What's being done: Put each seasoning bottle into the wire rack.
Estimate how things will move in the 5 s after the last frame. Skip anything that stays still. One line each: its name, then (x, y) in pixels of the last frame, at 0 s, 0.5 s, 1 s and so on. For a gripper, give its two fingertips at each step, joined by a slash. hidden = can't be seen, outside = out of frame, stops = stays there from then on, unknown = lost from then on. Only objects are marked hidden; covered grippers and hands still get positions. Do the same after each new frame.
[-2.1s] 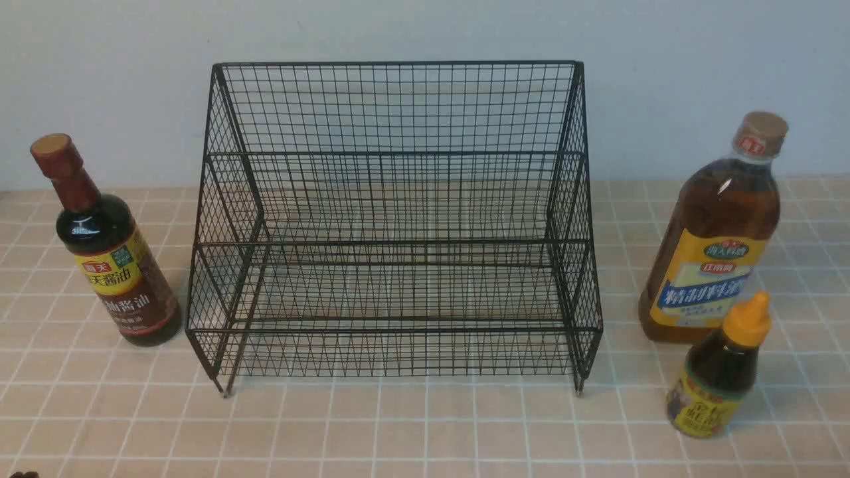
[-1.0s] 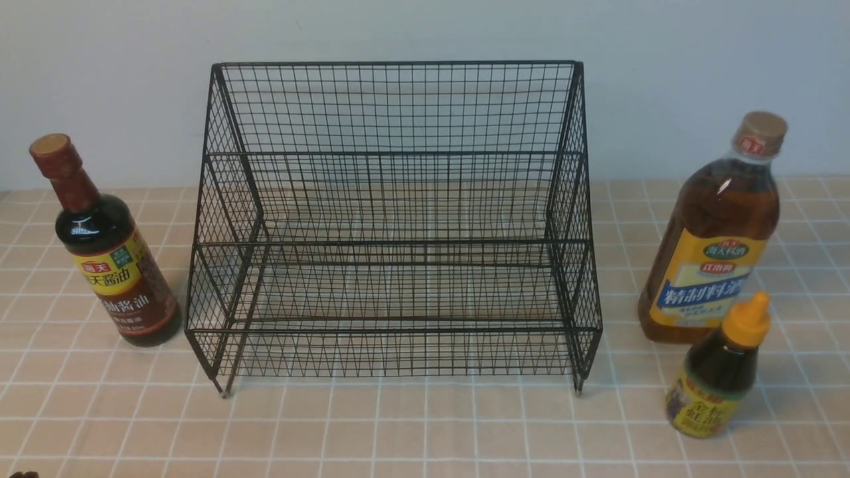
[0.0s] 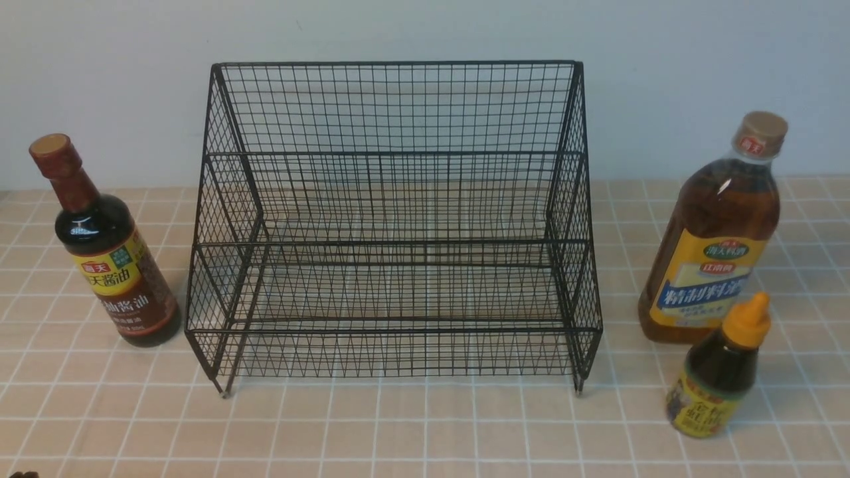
small oyster sauce bottle with yellow cap: (719, 369) (719, 369) (719, 369) (723, 360) (745, 312) (598, 252) (559, 242) (552, 251) (541, 284) (529, 291) (529, 291)
robot's right gripper: outside (839, 303)/(849, 303) (735, 312)/(805, 300) (714, 334)/(757, 327) (756, 268)/(795, 261) (597, 193)/(632, 178) (541, 166)/(575, 152) (528, 203)/(559, 189) (517, 246)/(546, 232) (513, 233)/(572, 203) (736, 58)/(838, 21)

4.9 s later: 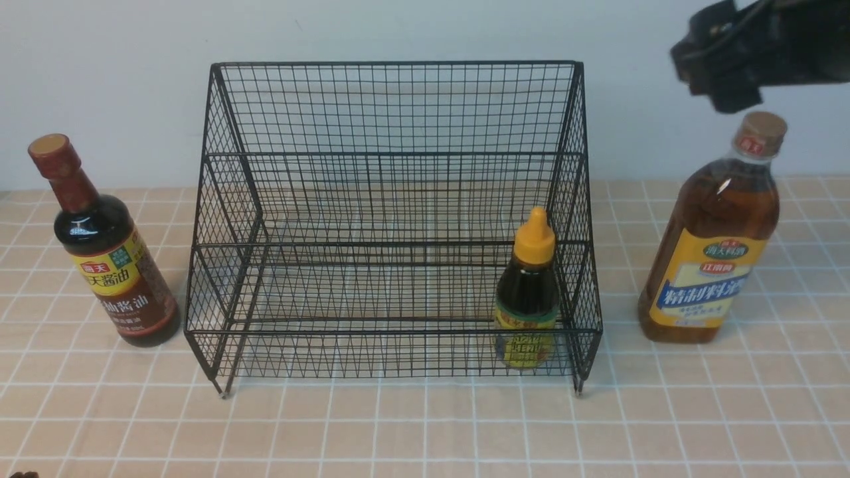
large amber cooking wine bottle: (713, 236) (713, 236) (713, 236) (714, 238) (743, 168) (757, 75) (716, 48) (648, 67) (581, 86) (570, 88) (580, 84)
robot's right gripper: (696, 57)/(792, 15) (749, 104)/(841, 91) (705, 147)/(781, 131) (724, 145)/(768, 135) (793, 54)/(848, 42) outside outside outside outside outside outside

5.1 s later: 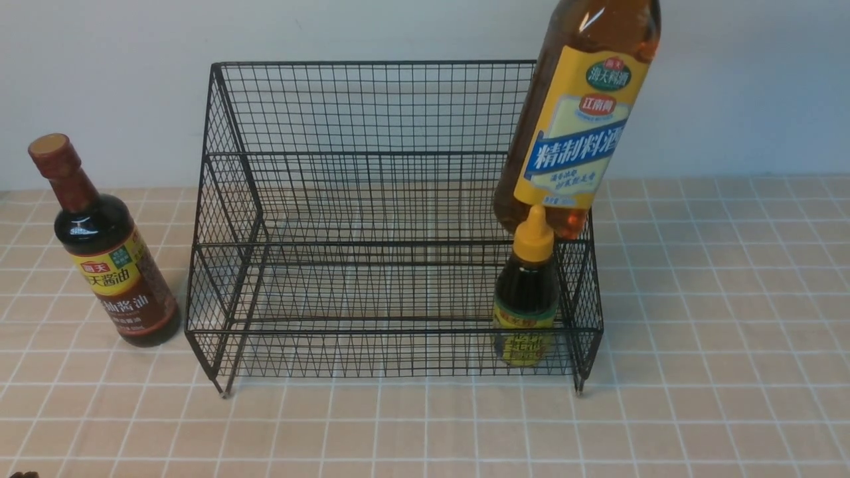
large amber cooking wine bottle: (582, 84) (558, 84) (555, 94) (562, 137) (550, 173) (538, 190) (509, 193) stops
robot's right gripper: outside outside outside outside (545, 59)/(585, 46) (532, 88)/(570, 76) outside outside outside outside outside

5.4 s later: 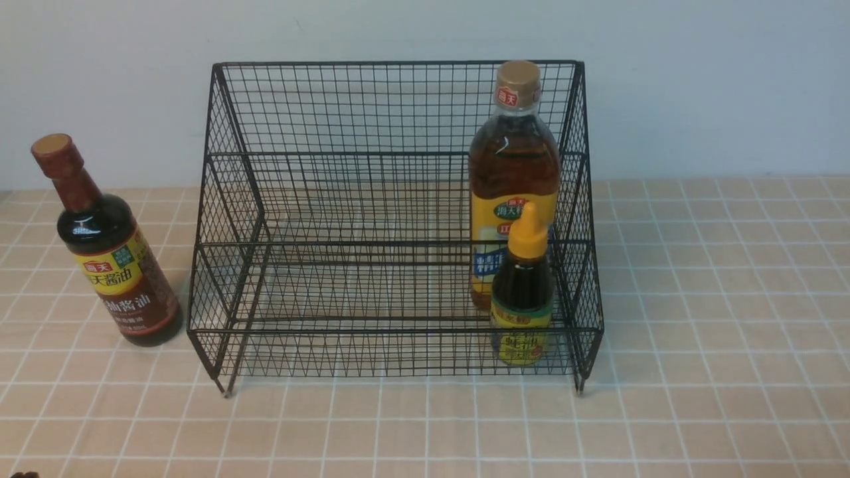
robot's left gripper: outside outside outside outside outside outside outside outside/(14, 67) outside/(66, 125) (5, 152)/(77, 146) (33, 162)/(66, 158)

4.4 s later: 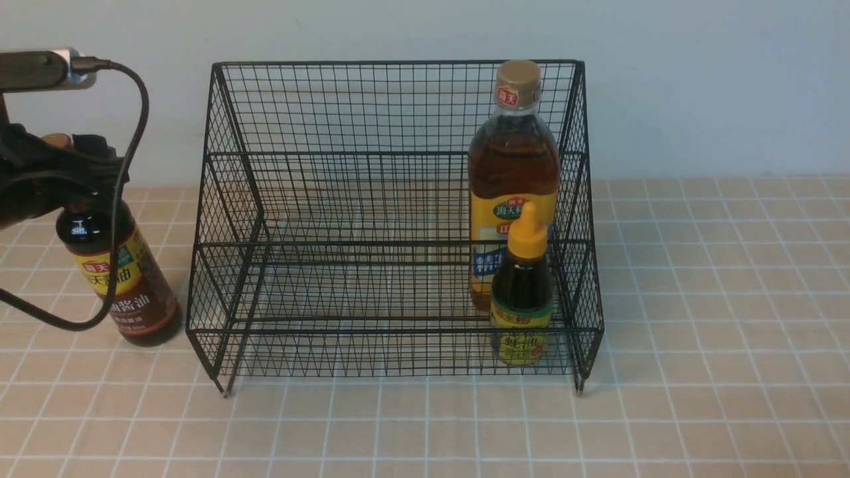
dark soy sauce bottle: (110, 250) (109, 251) (92, 252) (33, 108) (101, 90) (230, 108) (252, 137) (264, 169) (276, 201) (279, 207) (279, 207)
robot's left gripper: outside/(77, 143) (33, 162)/(66, 158) (20, 148)/(56, 146) outside outside outside outside (235, 84)/(264, 86) (202, 48)/(265, 53) outside outside

